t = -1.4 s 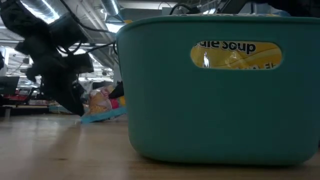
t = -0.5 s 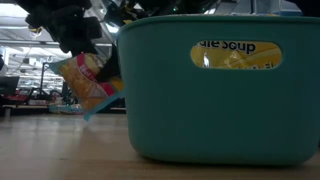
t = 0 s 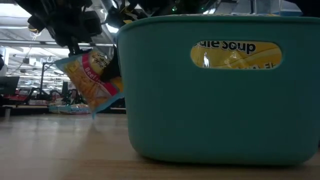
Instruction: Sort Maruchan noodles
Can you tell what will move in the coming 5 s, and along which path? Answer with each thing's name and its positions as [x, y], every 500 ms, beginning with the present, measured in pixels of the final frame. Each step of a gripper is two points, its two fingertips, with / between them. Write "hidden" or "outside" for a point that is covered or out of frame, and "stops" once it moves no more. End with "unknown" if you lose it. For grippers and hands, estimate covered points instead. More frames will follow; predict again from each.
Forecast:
beef ramen packet with blue edges: [91, 80] [92, 74] [93, 68] [94, 62] [93, 57] [89, 53] [79, 48] [49, 20] [26, 7] [42, 31] [54, 28]
left gripper: [83, 66]/[78, 64] [85, 63]/[80, 60] [87, 59]/[83, 57] [89, 56]/[86, 53] [90, 48]/[87, 48] [85, 44]/[81, 45] [65, 36]/[54, 41] outside outside outside outside
right gripper: [100, 80]/[105, 80] [95, 62]/[103, 67] [91, 44]/[101, 55] [86, 26]/[98, 42] [89, 42]/[98, 49] [88, 41]/[94, 45] [82, 36]/[88, 39] [54, 7]/[60, 11] [31, 0]/[38, 1] [42, 19]/[48, 22] [53, 14]/[58, 19]

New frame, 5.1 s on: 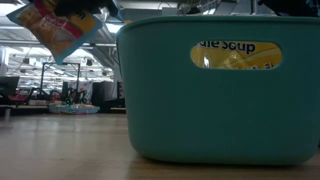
beef ramen packet with blue edges: [55, 26] [48, 23] [41, 19] [36, 18] [33, 20] [37, 14] [42, 9] [43, 9] [43, 9] [44, 11] [46, 15]
left gripper: outside outside outside [27, 9]/[11, 30] [26, 11]/[12, 35] [31, 6]/[20, 35] [34, 1]/[24, 33] [34, 0]/[23, 32] [33, 0]/[22, 32] [29, 0]/[20, 33] outside
right gripper: [54, 12]/[60, 17] [63, 26]/[72, 30] [71, 40]/[85, 43] [75, 41]/[91, 47] [73, 22]/[88, 37] [67, 6]/[84, 24] [59, 0]/[72, 12] [53, 0]/[61, 5] [49, 0]/[56, 4] [44, 0]/[51, 4] [43, 3]/[50, 6]

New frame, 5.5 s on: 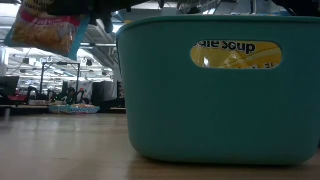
beef ramen packet with blue edges: [49, 24] [53, 34] [55, 25] [41, 18] [20, 10] [0, 9] [0, 33] [0, 53] [0, 62] [0, 65] [0, 66]
left gripper: outside [42, 9]/[33, 15] [42, 0]/[39, 6] [27, 0]/[24, 4] [15, 0]/[12, 3] [0, 12]/[0, 15] [0, 21]/[0, 23] [0, 31]/[1, 31] [0, 37]/[2, 34] [0, 39]/[8, 36] [0, 41]/[14, 37]
right gripper: [46, 11]/[51, 14] [49, 19]/[55, 21] [51, 13]/[57, 16] [64, 6]/[70, 10] [77, 3]/[84, 12] [79, 10]/[89, 27] [77, 11]/[87, 28] [72, 9]/[83, 26] [62, 5]/[74, 24] [34, 43]/[44, 55] [29, 72]/[36, 76]

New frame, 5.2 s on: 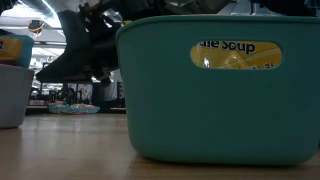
beef ramen packet with blue edges: [0, 66] [0, 66] [2, 64] [6, 75] [21, 84] [34, 90] [39, 92] stops
white plastic bin: [7, 96] [7, 96] [10, 96] [15, 97] [20, 97] [23, 96] stops
left gripper: [0, 41]/[15, 38] [0, 39]/[18, 35] [0, 39]/[29, 32] [0, 42]/[33, 33] [12, 54]/[26, 49] [27, 67]/[35, 61] [34, 61]/[48, 58] [40, 43]/[51, 42] [68, 31]/[72, 30] [101, 41]/[105, 39] [105, 64]/[108, 62]
right gripper: [36, 76]/[42, 80] [33, 58]/[38, 64] [18, 73]/[35, 72] [40, 88]/[52, 84] [36, 88]/[54, 84] [33, 81]/[53, 80] [46, 69]/[58, 71] [78, 41]/[83, 46] [107, 13]/[113, 17] outside outside

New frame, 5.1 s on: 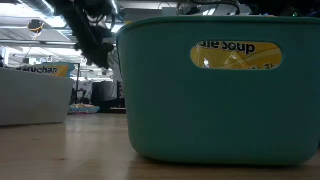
ramen packet with blue edges: [74, 109] [74, 109] [77, 109] [104, 110] [125, 112] hidden hidden hidden hidden hidden [138, 62]
left gripper: [106, 69]/[109, 66] [76, 102]/[95, 102] [78, 107]/[92, 105] [103, 108]/[108, 105] [130, 108]/[134, 105] [141, 93]/[147, 91] [139, 97]/[144, 95] [140, 111]/[145, 108] [138, 102]/[143, 98] [133, 83]/[137, 80] [128, 65]/[132, 61]
right gripper: outside outside outside outside outside [212, 72]/[220, 71] [193, 97]/[201, 94] [178, 106]/[185, 104] [170, 98]/[176, 97] [165, 82]/[171, 85] [160, 66]/[165, 72]

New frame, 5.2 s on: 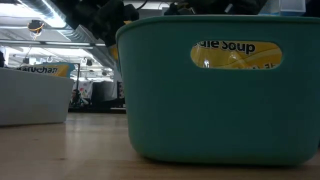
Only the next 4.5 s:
ramen packet with blue edges: [138, 62] [135, 79] [131, 114] [133, 113] [141, 111] [147, 109] hidden hidden hidden hidden
left gripper: [126, 58]/[130, 54] [124, 61]/[130, 57] [124, 70]/[133, 66] [134, 94]/[140, 90] [133, 101]/[138, 98] [133, 107]/[138, 104] [137, 108]/[141, 105] [141, 110]/[145, 106] [143, 110]/[147, 107] [144, 111]/[148, 107]
right gripper: [158, 60]/[162, 67] [158, 61]/[164, 67] [166, 66]/[173, 70] [168, 78]/[176, 80] [171, 91]/[178, 92] [173, 103]/[181, 103] [176, 104]/[184, 104] [179, 105]/[187, 105] [186, 108]/[193, 106] [187, 110]/[195, 107]

